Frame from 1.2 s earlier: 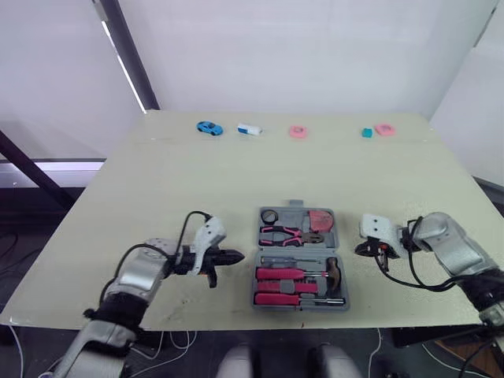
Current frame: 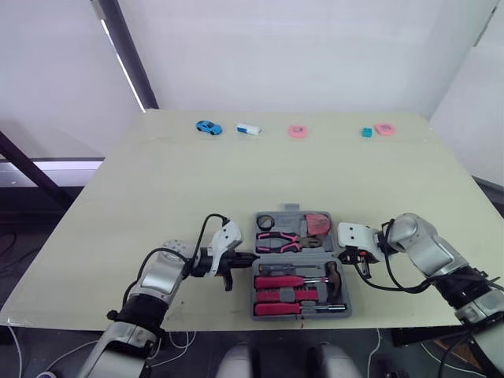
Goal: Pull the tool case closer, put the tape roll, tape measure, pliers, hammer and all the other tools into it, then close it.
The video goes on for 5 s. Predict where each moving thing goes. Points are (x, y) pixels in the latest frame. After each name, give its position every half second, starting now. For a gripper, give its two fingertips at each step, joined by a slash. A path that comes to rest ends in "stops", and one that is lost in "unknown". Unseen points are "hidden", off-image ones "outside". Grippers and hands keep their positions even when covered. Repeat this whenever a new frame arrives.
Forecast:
left gripper: (260, 256)/(257, 260) (260, 260)/(257, 264) (260, 263)/(257, 267) (259, 263)/(257, 267) (259, 263)/(257, 267) (213, 257)/(224, 272) (224, 259)/(232, 272) (253, 271)/(253, 279) (270, 283)/(267, 287) (271, 289)/(269, 293) (271, 293)/(268, 297)
right gripper: (339, 255)/(338, 258) (339, 259)/(338, 262) (339, 261)/(339, 264) (339, 261)/(338, 264) (339, 261)/(338, 264) (386, 246)/(382, 269) (385, 240)/(377, 260) (365, 236)/(355, 251) (342, 238)/(334, 247) (325, 242)/(321, 246) (318, 238)/(316, 241)

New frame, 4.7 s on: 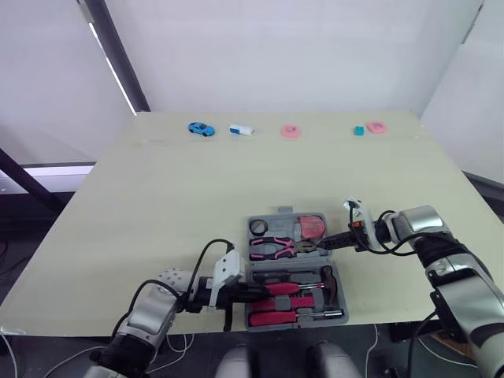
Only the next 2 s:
gray plastic tool case: (294, 272) (291, 269) (294, 280) (295, 292) (295, 294)
left gripper: (272, 291)/(269, 295) (270, 295)/(268, 298) (269, 272)/(267, 276) (220, 267)/(220, 270) (229, 242)/(241, 258)
right gripper: (318, 243)/(316, 246) (318, 235)/(316, 237) (334, 235)/(330, 239) (336, 247)/(333, 273) (359, 239)/(355, 276)

